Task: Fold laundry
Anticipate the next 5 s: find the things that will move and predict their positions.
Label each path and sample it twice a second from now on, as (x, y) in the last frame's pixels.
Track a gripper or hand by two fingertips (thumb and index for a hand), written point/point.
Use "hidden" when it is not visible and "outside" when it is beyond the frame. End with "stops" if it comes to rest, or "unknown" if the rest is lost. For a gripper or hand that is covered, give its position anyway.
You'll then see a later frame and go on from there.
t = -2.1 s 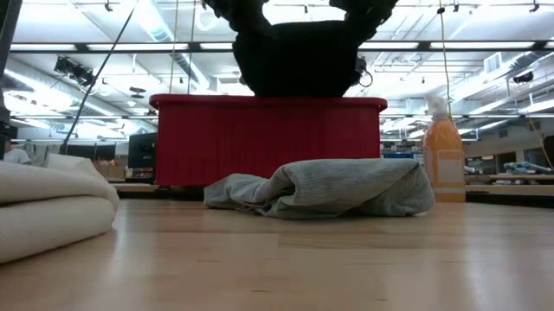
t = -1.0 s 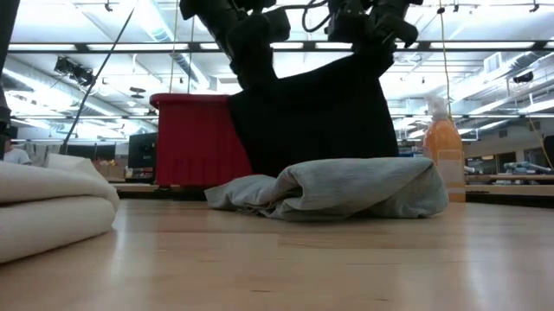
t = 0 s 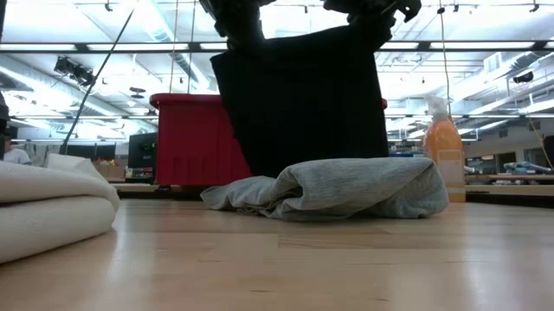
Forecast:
black folded garment: (304, 109) (303, 155) (316, 180) (316, 180) (316, 180) (317, 179) (318, 179) (318, 179) (316, 181) (348, 161) (381, 141)
light grey folded garment: (334, 190) (334, 190) (339, 195) (339, 195) (340, 195) (342, 196) (345, 196) (350, 196) (345, 196) (368, 196) (390, 195)
robot's left gripper: (271, 65)/(271, 63) (275, 50)/(273, 23) (273, 56)/(275, 18) (286, 84)/(293, 71) (294, 121)/(299, 111) (295, 92)/(301, 69) (258, 108)/(264, 83) (259, 107)/(263, 83) (262, 105)/(268, 82) (262, 107)/(269, 84) (266, 76)/(272, 50)
robot's right gripper: (348, 74)/(345, 76) (401, 62)/(382, 82) (407, 35)/(386, 66) (414, 68)/(395, 93) (423, 65)/(420, 96) (381, 111)/(388, 149) (386, 91)/(393, 132) (395, 126)/(414, 160) (366, 153)/(386, 186) (375, 136)/(376, 138) (383, 76)/(384, 78)

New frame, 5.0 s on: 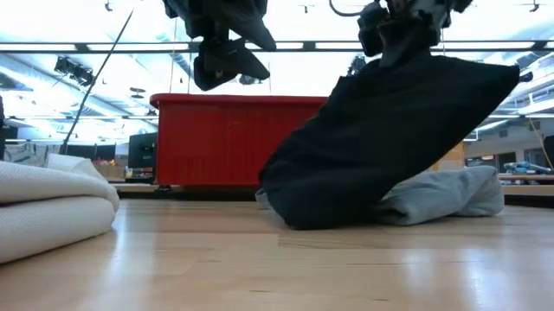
black folded garment: (381, 141) (390, 157) (399, 172) (403, 181) stops
robot's left gripper: (266, 76)/(272, 50) (266, 75)/(271, 48) (266, 74)/(271, 47) (267, 74)/(271, 48) (271, 80)/(275, 57) (268, 49)/(273, 27) (273, 33)/(279, 13) (267, 34)/(274, 21) (248, 78)/(256, 70) (254, 109)/(262, 103) (236, 134)/(245, 130)
robot's right gripper: (383, 76)/(384, 78) (385, 76)/(386, 77) (410, 143)/(410, 145) (411, 169)/(413, 175) (401, 121)/(409, 133) (413, 180)/(419, 176) (379, 93)/(387, 109) (330, 11)/(335, 36) (303, 41)/(309, 54) (294, 82)/(302, 94) (292, 80)/(300, 91)

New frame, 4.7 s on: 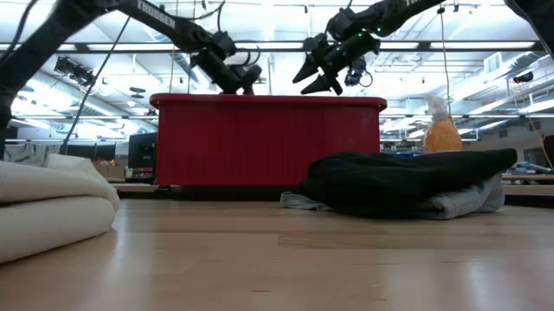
human hand on the left: outside outside outside outside outside outside (80, 16)/(102, 15) outside outside outside (156, 3)/(171, 7)
robot's left gripper: (251, 113)/(259, 107) (227, 141)/(239, 136) (221, 130)/(222, 134) (202, 135)/(200, 138) (197, 145)/(196, 145) (228, 157)/(231, 157) (278, 149)/(281, 148) (257, 137)/(264, 132) (235, 147)/(250, 131) (229, 173)/(247, 158) (270, 145)/(278, 126)
robot's right gripper: (293, 81)/(300, 92) (291, 82)/(299, 92) (283, 83)/(290, 95) (274, 76)/(280, 89) (271, 73)/(277, 85) (285, 93)/(293, 99) (289, 98)/(299, 105) (303, 103)/(312, 112) (300, 98)/(309, 107) (302, 102)/(312, 111) (305, 107)/(315, 116)

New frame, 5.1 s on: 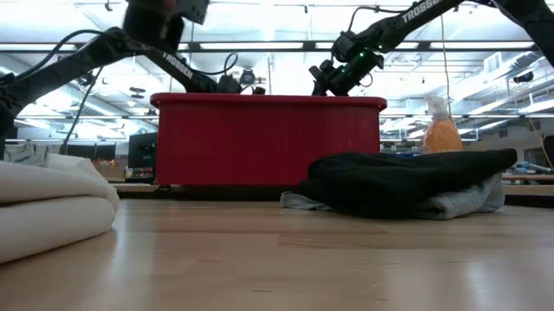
human hand on the left: (156, 3)/(171, 7) (172, 5)/(183, 14) (196, 2)/(208, 6) outside outside outside outside (177, 17)/(163, 34) (190, 56)/(155, 63) (212, 42)/(189, 58) outside
robot's left gripper: (277, 137)/(283, 118) (277, 140)/(284, 122) (285, 133)/(291, 116) (292, 124)/(297, 106) (297, 118)/(300, 99) (283, 126)/(292, 123) (291, 123)/(300, 130) (284, 144)/(296, 152) (276, 148)/(285, 154) (278, 149)/(280, 149) (276, 134)/(277, 134)
robot's right gripper: (305, 108)/(315, 116) (311, 112)/(321, 116) (301, 122)/(309, 121) (308, 131)/(320, 126) (313, 126)/(322, 124) (311, 125)/(319, 124) (309, 126)/(317, 125) (303, 124)/(311, 124) (300, 122)/(307, 123) (293, 103)/(300, 104) (303, 99)/(309, 101)

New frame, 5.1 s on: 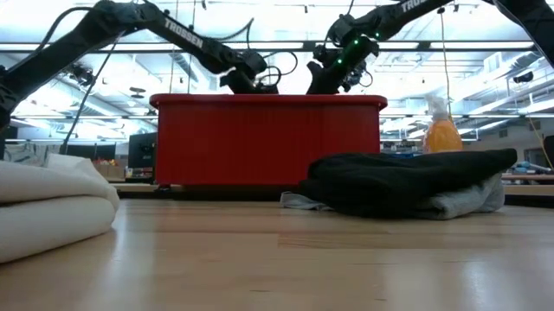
dark grey shirt: hidden hidden hidden hidden (281, 124) (285, 120) (287, 118) (291, 109) stops
robot's left gripper: (275, 130)/(276, 131) (272, 116)/(273, 116) (272, 120)/(273, 119) (271, 117)/(272, 117) (267, 101)/(268, 101) (274, 97)/(276, 96) (269, 88)/(270, 88) (267, 85)/(268, 84) (265, 74)/(274, 70) (278, 67)/(290, 61) (289, 83)/(300, 86)
robot's right gripper: (304, 97)/(310, 100) (303, 87)/(310, 91) (307, 90)/(314, 95) (307, 84)/(316, 91) (300, 77)/(310, 84) (281, 96)/(293, 99) (301, 116)/(304, 117) (305, 90)/(307, 90) (311, 97)/(312, 97) (312, 101)/(314, 101) (306, 97)/(308, 97)

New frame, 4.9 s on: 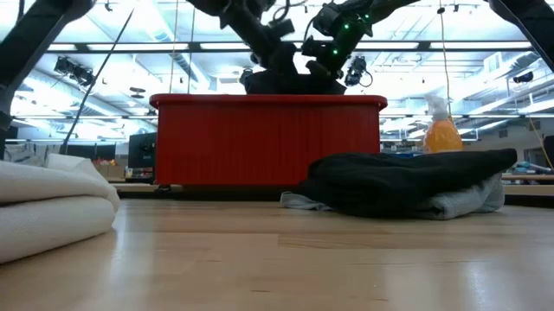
dark grey shirt: (293, 109) (294, 108) (300, 96) (313, 79) (325, 63) (332, 46) (336, 43) (341, 59) (347, 75) (352, 89) (355, 97)
robot's left gripper: (287, 76)/(298, 79) (276, 105)/(289, 107) (285, 96)/(292, 97) (291, 58)/(291, 58) (303, 42)/(303, 42) (302, 38)/(303, 38) (307, 9)/(308, 8) (311, 13)/(311, 12) (322, 43)/(322, 42) (325, 52)/(324, 53) (343, 74)/(342, 75)
robot's right gripper: (306, 97)/(308, 97) (306, 94)/(307, 94) (308, 69)/(310, 69) (322, 56)/(324, 56) (348, 47)/(347, 48) (349, 42)/(349, 42) (366, 15)/(365, 15) (377, 22)/(375, 24) (383, 56)/(379, 56) (379, 67)/(374, 65) (403, 79)/(397, 79)

